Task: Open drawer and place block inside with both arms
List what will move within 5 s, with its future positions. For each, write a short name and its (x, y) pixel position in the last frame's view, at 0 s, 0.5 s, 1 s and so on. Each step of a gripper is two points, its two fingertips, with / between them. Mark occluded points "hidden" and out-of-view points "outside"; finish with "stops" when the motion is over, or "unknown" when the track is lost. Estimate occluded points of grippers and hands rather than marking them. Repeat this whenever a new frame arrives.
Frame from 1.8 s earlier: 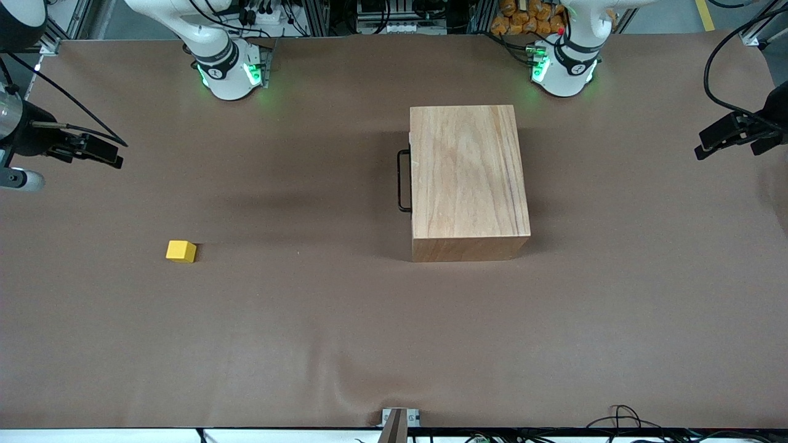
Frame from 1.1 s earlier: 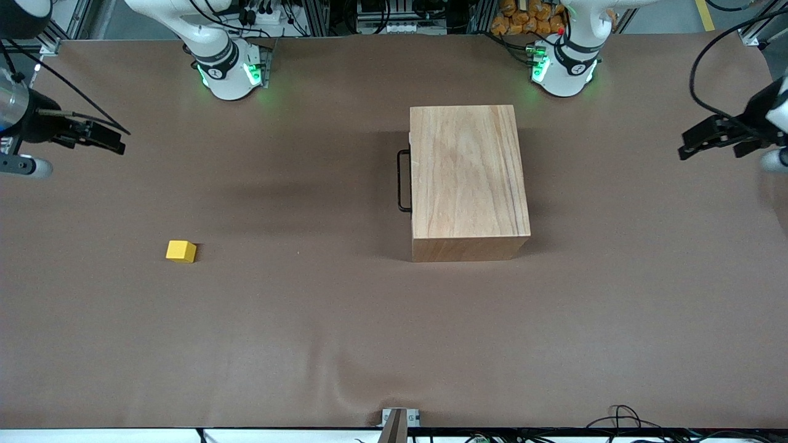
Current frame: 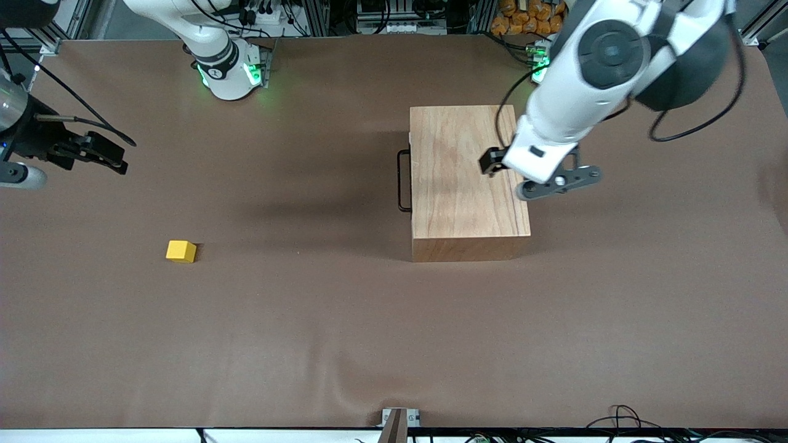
wooden drawer with black handle: (458, 181) (458, 181) (458, 181) (458, 181) (458, 181) (458, 181) (458, 181) (458, 181) (456, 181) (449, 181) (441, 181)
robot's left gripper: (490, 173)/(534, 162) (431, 179)/(471, 166) (373, 170)/(413, 161) (345, 171)/(383, 165) (359, 178)/(394, 173) (364, 175)/(398, 170) (367, 176)/(401, 171) (368, 180)/(402, 176) (363, 186)/(396, 183) (354, 185)/(388, 183) (345, 182)/(379, 182)
robot's right gripper: (75, 165)/(124, 169) (91, 175)/(141, 177) (108, 208)/(157, 208) (68, 255)/(117, 254) (80, 281)/(125, 279) (93, 281)/(136, 279) (99, 286)/(140, 285) (133, 298)/(169, 296) (128, 296)/(164, 292) (135, 291)/(169, 286) (152, 288)/(184, 285)

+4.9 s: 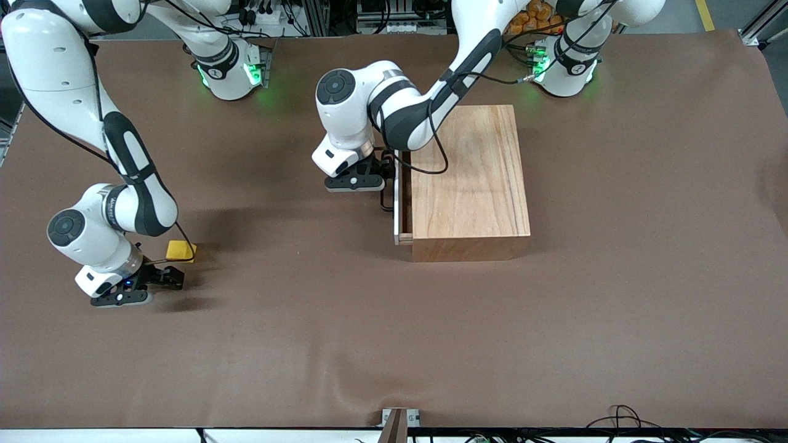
yellow block: (181, 251) (181, 251) (181, 251) (181, 251) (181, 252) (183, 252) (176, 254) (145, 257) (181, 258) stops
wooden drawer with black handle: (442, 181) (436, 181) (430, 181) (424, 181) (416, 181) (408, 181) (401, 181) stops
robot's left gripper: (348, 183)/(382, 182) (339, 181)/(373, 182) (338, 183)/(372, 183) (327, 180)/(361, 182) (323, 182)/(357, 184) (314, 177)/(348, 181) (309, 175)/(343, 180) (308, 175)/(342, 180) (309, 174)/(343, 179) (311, 172)/(345, 176) (315, 166)/(350, 169)
robot's right gripper: (146, 289)/(179, 286) (165, 276)/(195, 271) (169, 266)/(199, 261) (169, 259)/(199, 253) (163, 257)/(193, 250) (176, 255)/(194, 251) (175, 257)/(192, 254) (142, 261)/(161, 257) (173, 263)/(194, 259) (193, 261)/(214, 258) (181, 261)/(203, 257)

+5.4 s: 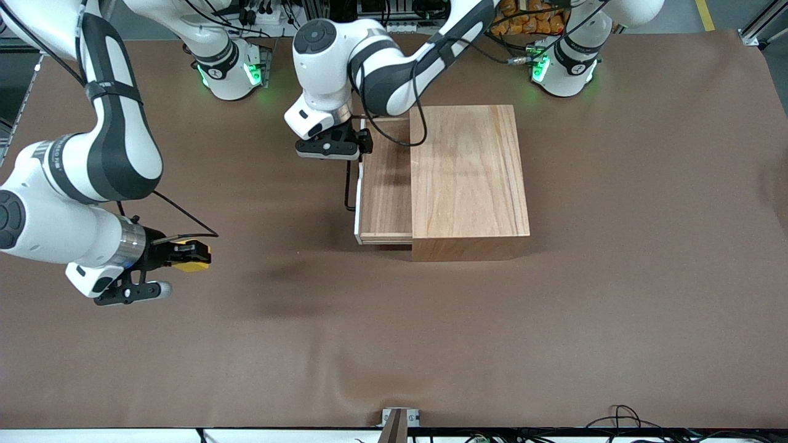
yellow block: (191, 257) (230, 246) (296, 224) (357, 202) (374, 200) (383, 198) stops
robot's left gripper: (322, 156)/(358, 158) (347, 158)/(388, 158) (412, 179)/(458, 177) (490, 206)/(540, 207) (566, 217)/(618, 222) (631, 187)/(687, 191) (660, 121)/(720, 121) (705, 131)/(766, 130) (712, 151)/(772, 150) (706, 150)/(764, 148) (705, 151)/(763, 149)
robot's right gripper: (187, 262)/(209, 258) (222, 253)/(244, 247) (291, 229)/(313, 224) (347, 199)/(369, 197) (370, 192)/(391, 190) (377, 192)/(399, 191) (369, 191)/(404, 190) (359, 186)/(396, 186) (306, 200)/(345, 201) (180, 194)/(222, 190) (75, 161)/(126, 157)

